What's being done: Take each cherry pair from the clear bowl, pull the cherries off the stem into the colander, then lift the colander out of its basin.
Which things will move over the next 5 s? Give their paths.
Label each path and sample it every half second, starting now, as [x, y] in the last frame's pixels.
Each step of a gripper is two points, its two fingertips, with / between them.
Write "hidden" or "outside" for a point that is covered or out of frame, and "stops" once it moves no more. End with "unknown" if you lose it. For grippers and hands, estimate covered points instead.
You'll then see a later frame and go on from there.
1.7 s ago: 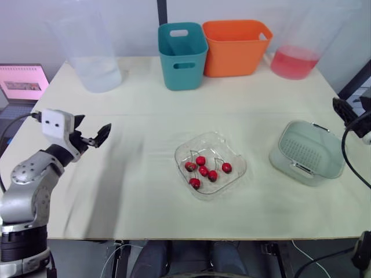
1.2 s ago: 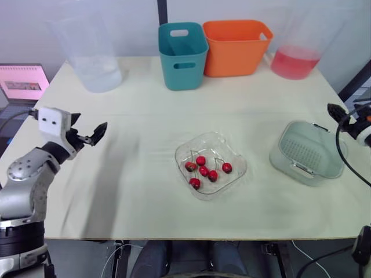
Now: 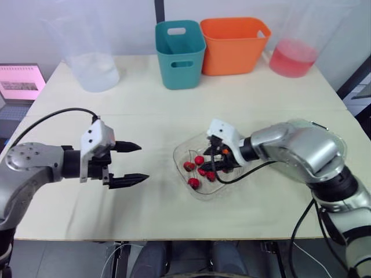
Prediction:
red cherry: [200, 160] [200, 160] [200, 160] [202, 156] [209, 136] [205, 98] [202, 96] [200, 95] [199, 93] [202, 93] [203, 98]
red cherry: [190, 166] [190, 166] [190, 166] [189, 163] [197, 144] [191, 109] [188, 106] [184, 102] [182, 100] [184, 99] [185, 98]
red cherry: [195, 183] [195, 183] [195, 183] [201, 188] [208, 189] stops
green forked cherry stem: [194, 154] [194, 154] [194, 154] [194, 150] [201, 131] [198, 92] [196, 88] [194, 84] [193, 80] [196, 80] [198, 80]
left gripper: [141, 148]/[149, 176] [146, 149]/[154, 177] [147, 149]/[157, 177] [146, 147]/[156, 173] [150, 129]/[161, 153] [185, 71]/[199, 89] [189, 71]/[199, 84] [193, 72]/[198, 79] [197, 73]/[198, 75] [201, 72]/[202, 74] [203, 71]/[205, 73]
right gripper: [203, 153]/[200, 167] [201, 151]/[197, 165] [202, 151]/[197, 163] [202, 152]/[199, 160] [211, 132]/[209, 139] [207, 92]/[199, 103] [208, 88]/[198, 101] [208, 84]/[196, 99] [208, 81]/[193, 98] [204, 86]/[191, 99] [206, 93]/[193, 102]

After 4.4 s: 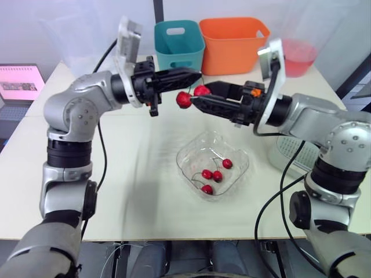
red cherry: [202, 93] [203, 92] [204, 119] [254, 125] [305, 131] [297, 143] hidden hidden hidden [290, 144] hidden
red cherry: [184, 100] [185, 97] [187, 98] [186, 101] [186, 104] [186, 105] [187, 105] [191, 105] [192, 105] [191, 128] [236, 118]
green forked cherry stem: [196, 80] [198, 79] [197, 82] [196, 86] [195, 91] [195, 92] [197, 91] [200, 90] [201, 90] [198, 89] [192, 93]
left gripper: [200, 72]/[202, 75] [203, 71]/[205, 73] [203, 72]/[205, 74] [203, 76]/[204, 79] [202, 81]/[203, 83] [202, 82]/[203, 84] [204, 80]/[205, 83] [207, 80]/[208, 82] [208, 80]/[209, 82] [206, 75]/[207, 78] [200, 78]/[201, 81]
right gripper: [203, 85]/[190, 100] [206, 88]/[192, 97] [206, 115]/[195, 124] [256, 121]/[245, 129] [306, 126]/[295, 133] [295, 108]/[278, 116] [216, 103]/[202, 115] [194, 100]/[176, 112] [194, 101]/[178, 108] [191, 126]/[179, 132] [237, 115]/[223, 121]

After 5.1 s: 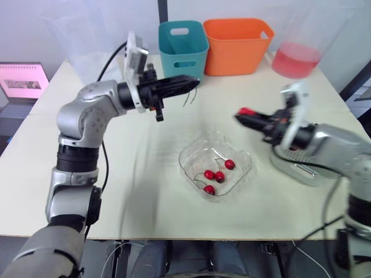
red cherry: hidden [290, 144] [287, 141] hidden hidden hidden [286, 136] hidden [286, 134] hidden hidden
red cherry: [247, 114] [316, 140] [295, 158] hidden hidden [294, 160] [294, 160] [294, 160] hidden hidden hidden
green forked cherry stem: [191, 94] [188, 110] [181, 107] [130, 134] [131, 140] [131, 146] [131, 147] [131, 147] hidden hidden hidden
left gripper: [199, 79]/[200, 82] [196, 98]/[197, 101] [188, 96]/[190, 97] [132, 123]/[133, 125] [118, 118]/[126, 123] [104, 112]/[118, 120] [139, 113]/[150, 133] [156, 129]/[164, 156] [170, 147]/[175, 180] [172, 146]/[178, 177] [170, 149]/[176, 180]
right gripper: [248, 111]/[234, 116] [318, 138]/[303, 143] [312, 109]/[295, 119] [192, 123]/[185, 146] [201, 117]/[193, 137] [210, 111]/[201, 128] [270, 108]/[257, 121] [250, 123]/[240, 141] [223, 155]/[221, 169] [216, 154]/[213, 172] [211, 157]/[207, 176]

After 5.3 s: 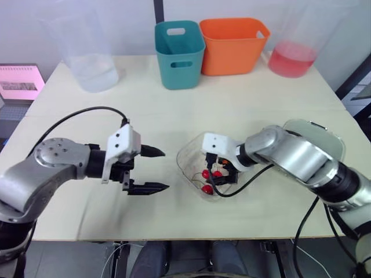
red cherry: [208, 174] hidden [207, 167] [208, 127] [208, 92] [210, 83] [207, 84] [201, 100] [206, 105] [208, 111] [209, 117]
red cherry: [208, 189] [208, 189] [210, 184] [198, 145] [188, 111] [194, 103] [189, 100] [179, 111] [184, 114] [180, 113] [174, 112]
green forked cherry stem: [197, 179] [197, 179] [198, 173] [195, 130] [194, 89] [199, 80] [195, 78] [191, 90] [197, 95] [196, 97] [194, 98]
left gripper: [166, 155]/[169, 186] [165, 157]/[169, 189] [165, 155]/[169, 186] [157, 103]/[169, 126] [181, 68]/[194, 90] [195, 64]/[205, 77] [198, 69]/[199, 71] [195, 83]/[196, 86] [201, 89]/[202, 91] [203, 90]/[204, 93] [205, 90]/[206, 93]
right gripper: [209, 163]/[206, 181] [207, 167]/[205, 177] [207, 162]/[204, 169] [208, 119]/[203, 125] [212, 81]/[206, 85] [214, 71]/[209, 75] [212, 71]/[206, 76] [220, 83]/[207, 101] [204, 97]/[191, 115] [203, 105]/[190, 118] [206, 111]/[194, 119]

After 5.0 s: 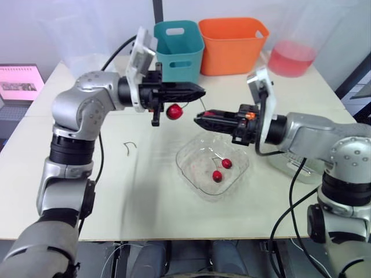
red cherry: [209, 117] [214, 129] [284, 131] [309, 138] [304, 149] hidden hidden hidden [302, 145] stops
red cherry: [174, 112] [172, 101] [175, 110] [178, 109] [179, 103] [179, 105] stops
green forked cherry stem: [194, 98] [192, 89] [194, 98] [196, 97] [197, 89] [199, 91] stops
left gripper: [205, 90]/[206, 93] [203, 77]/[204, 80] [205, 87]/[206, 90] [206, 85]/[207, 88] [207, 76]/[208, 78] [209, 78]/[210, 80] [212, 80]/[213, 82] stops
right gripper: [206, 111]/[194, 119] [209, 123]/[199, 131] [281, 126]/[268, 133] [288, 116]/[275, 125] [253, 99]/[241, 112] [197, 105]/[184, 115] [187, 101]/[170, 110] [186, 105]/[170, 112] [184, 113]/[171, 121] [184, 109]/[171, 117] [185, 102]/[171, 107]

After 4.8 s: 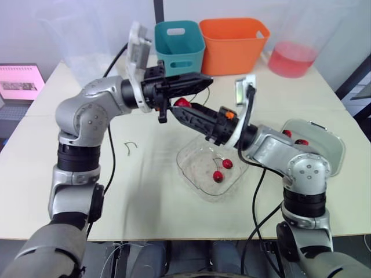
red cherry: [182, 105] [183, 106] [185, 119] [211, 126] [278, 124] [312, 145] [302, 153] hidden hidden [310, 152] hidden
green forked cherry stem: [201, 92] [202, 92] [201, 92] [195, 95] [189, 104] [185, 109] [159, 126] [123, 156] [121, 165] [121, 165] hidden
left gripper: [212, 79]/[213, 81] [212, 79]/[213, 82] [211, 78]/[212, 81] [207, 80]/[208, 82] [200, 92]/[201, 94] [197, 98]/[198, 100] [167, 115]/[168, 117] [119, 140]/[125, 143] [108, 135]/[122, 145] [147, 133]/[154, 156] [163, 146]/[166, 173]
right gripper: [185, 103]/[170, 108] [184, 102]/[173, 106] [185, 115]/[175, 120] [212, 122]/[201, 128] [279, 121]/[267, 126] [319, 130]/[301, 137] [259, 125]/[242, 143] [178, 131]/[168, 160] [197, 125]/[187, 152] [239, 127]/[230, 145] [224, 145]/[221, 163]

